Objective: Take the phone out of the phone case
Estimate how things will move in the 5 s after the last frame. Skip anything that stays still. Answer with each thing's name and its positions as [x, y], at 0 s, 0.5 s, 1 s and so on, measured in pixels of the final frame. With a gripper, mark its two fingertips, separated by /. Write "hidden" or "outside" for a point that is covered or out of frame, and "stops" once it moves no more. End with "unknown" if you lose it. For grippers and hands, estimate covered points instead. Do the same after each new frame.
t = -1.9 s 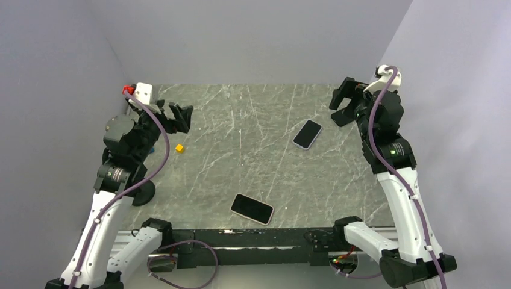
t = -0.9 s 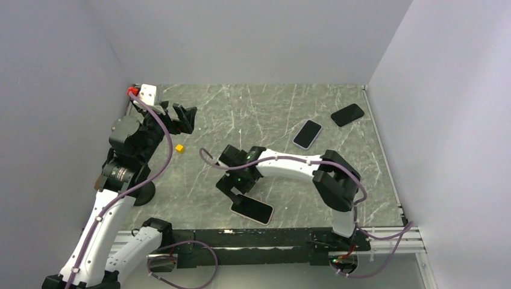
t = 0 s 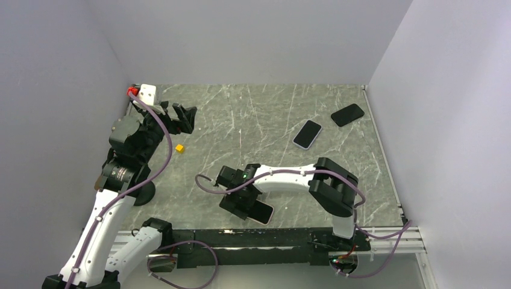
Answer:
black phone: [252, 208] [252, 209] [272, 164] [283, 147] [277, 145] [270, 147] [269, 147] [269, 144] [265, 137] [267, 142] [272, 145]
pale pink phone case: [252, 208] [252, 209] [272, 164] [283, 147] [277, 145] [270, 147] [269, 147] [269, 144] [265, 137] [267, 142] [272, 145]
robot's left gripper: [168, 102]/[195, 107] [169, 102]/[196, 107] [177, 103]/[202, 108] [227, 122]/[243, 128] [250, 143]/[262, 151] [253, 147]/[259, 151] [257, 149]/[259, 150] [261, 153]/[264, 155] [259, 153]/[260, 153] [265, 157]/[265, 157] [269, 160]/[269, 160]
robot's right gripper: [243, 216]/[254, 195] [241, 213]/[252, 197] [261, 158]/[278, 158] [283, 133]/[293, 148] [278, 132]/[284, 149] [267, 135]/[274, 151] [267, 135]/[275, 150] [269, 129]/[276, 144] [269, 132]/[285, 139] [273, 138]/[282, 140] [275, 138]/[274, 138]

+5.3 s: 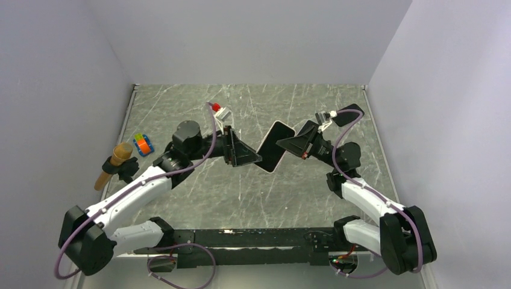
black phone: [275, 147] [274, 146] [272, 146] [268, 145] [266, 138] [263, 132] [259, 127] [259, 125] [261, 122] stops
pale pink phone case: [275, 147] [274, 146] [272, 146] [268, 145] [266, 138] [263, 132] [259, 127] [259, 125] [261, 122] stops
robot's left gripper: [257, 152]/[262, 157] [256, 161]/[258, 164] [258, 168]/[258, 169] [256, 169]/[256, 171] [250, 165]/[253, 177] [253, 158]/[258, 169] [255, 148]/[258, 154] [255, 150]/[255, 150] [247, 150]/[247, 151] [240, 146]/[247, 155] [239, 152]/[242, 160]
robot's right gripper: [277, 141]/[277, 141] [277, 138]/[276, 138] [275, 140]/[274, 140] [269, 137]/[268, 138] [269, 140]/[267, 140] [265, 124]/[264, 124] [263, 120]/[263, 121] [263, 121]/[262, 122] [258, 124]/[257, 125] [262, 120]/[261, 121] [265, 116]/[264, 118]

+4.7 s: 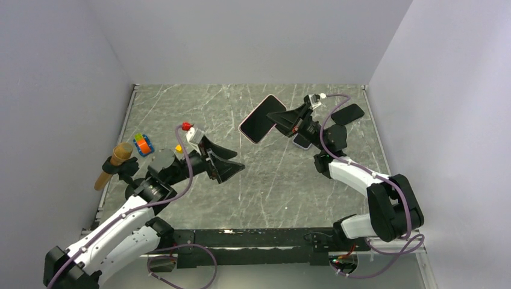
black phone: [263, 119] [261, 121] [260, 122] [260, 122] [259, 123] [252, 130] [245, 127] [240, 118] stops
pale pink phone case: [263, 119] [261, 121] [260, 122] [260, 122] [259, 123] [252, 130] [245, 127] [240, 118] stops
robot's left gripper: [236, 153]/[244, 164] [243, 149]/[245, 154] [243, 144]/[245, 148] [245, 140]/[248, 142] [243, 139]/[245, 139] [244, 149]/[246, 151] [248, 151]/[248, 151] [244, 133]/[244, 133] stops
robot's right gripper: [267, 114]/[266, 115] [265, 116]/[264, 118] [266, 116]/[265, 117] [265, 117]/[264, 118] [263, 117]/[262, 118] [252, 128]/[252, 128] [249, 129]/[249, 128] [256, 143]/[257, 142] [250, 141]/[250, 141] [247, 140]/[247, 140] [244, 139]/[244, 139]

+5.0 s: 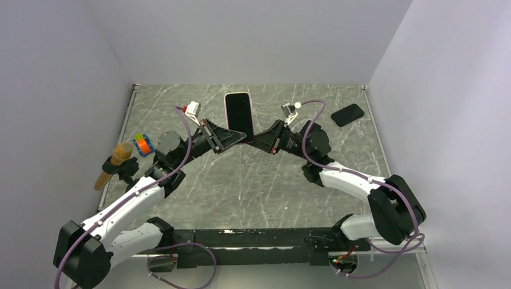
black phone: [239, 117] [243, 123] [252, 135] [250, 125] [247, 118] [226, 105] [227, 111] stops
pale pink phone case: [239, 117] [257, 118] [297, 121] [309, 127] [308, 137] [305, 141] [298, 144] [260, 167] [221, 197] [218, 213] [220, 213]
robot's left gripper: [245, 134]/[246, 134] [251, 138]/[251, 137] [250, 153]/[250, 153] [250, 133]/[251, 133] [243, 131]/[243, 131] [227, 116]/[228, 115] [222, 122]/[232, 115] [211, 111]/[229, 107] [193, 95]/[217, 97] [150, 92]/[179, 89] [155, 93]/[183, 90]
robot's right gripper: [244, 139]/[244, 139] [253, 135]/[253, 136] [299, 133]/[300, 133] [312, 143]/[313, 144] [312, 153]/[314, 153] [310, 155]/[311, 156] [308, 155]/[310, 156] [268, 182]/[270, 181] [236, 199]/[236, 198] [235, 211]/[236, 208] [265, 153]/[286, 155]

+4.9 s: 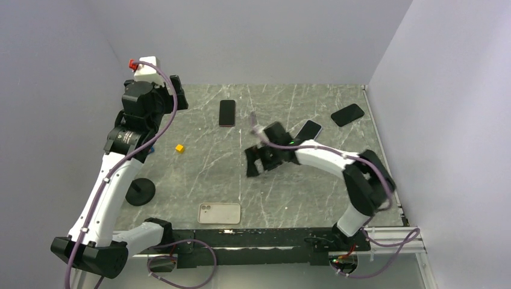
phone in lavender case: [307, 134] [307, 134] [307, 134] [307, 135] [290, 140] [260, 141] [255, 139] [257, 142] [264, 144] [267, 146] [270, 152]
robot's left gripper: [153, 93]/[182, 90] [161, 93]/[188, 91] [166, 94]/[189, 91] [175, 94]/[196, 92] [206, 99]/[221, 98] [242, 119]/[248, 119] [248, 125]/[252, 125] [254, 129]/[255, 129] [262, 130]/[262, 130] [266, 133]/[266, 133] [269, 138]/[269, 139]
robot's right gripper: [247, 176]/[264, 168] [299, 129]/[314, 142] [300, 130]/[316, 142] [301, 132]/[316, 140] [283, 140]/[300, 141] [250, 144]/[265, 138] [246, 140]/[261, 135] [251, 142]/[271, 135] [262, 158]/[273, 153] [265, 159]/[268, 155] [267, 157]/[268, 153]

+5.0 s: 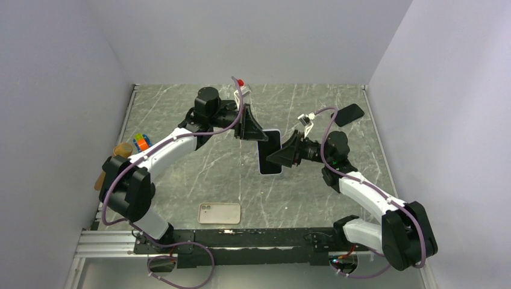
phone in lavender case: [270, 152] [272, 162] [271, 166] [277, 137] [278, 120] [278, 117] [277, 118] [270, 119] [271, 125] [275, 127] [275, 131]
robot's left gripper: [269, 138]/[269, 138] [273, 149]/[273, 150] [272, 152]/[272, 152] [245, 125]/[255, 133] [257, 141]/[261, 144] [262, 140]/[265, 142] [264, 140]/[264, 140] [260, 141]/[260, 141] [255, 142]/[258, 145] [244, 142]/[247, 152] [250, 141]/[253, 152]
robot's right gripper: [267, 157]/[268, 153] [266, 155]/[266, 151] [266, 163]/[266, 162] [276, 133]/[277, 133] [278, 114]/[278, 115] [279, 111]/[279, 111] [278, 112]/[277, 113] [270, 111]/[269, 113] [273, 118]/[271, 119] [276, 120]/[274, 120] [273, 125]/[273, 125]

